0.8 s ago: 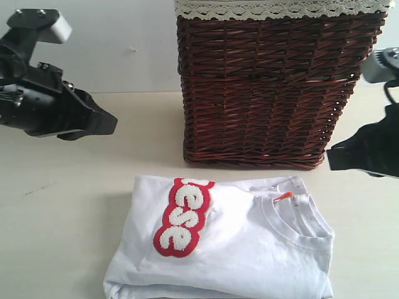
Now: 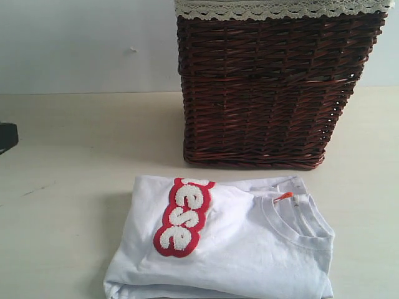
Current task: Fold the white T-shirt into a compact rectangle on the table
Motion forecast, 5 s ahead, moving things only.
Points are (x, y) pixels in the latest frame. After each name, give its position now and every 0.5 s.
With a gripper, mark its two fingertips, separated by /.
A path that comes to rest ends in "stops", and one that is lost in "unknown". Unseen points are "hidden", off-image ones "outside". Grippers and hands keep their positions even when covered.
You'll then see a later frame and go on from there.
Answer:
robot's left gripper: outside/(18, 132) outside/(13, 176) outside/(11, 174) outside outside outside outside stops

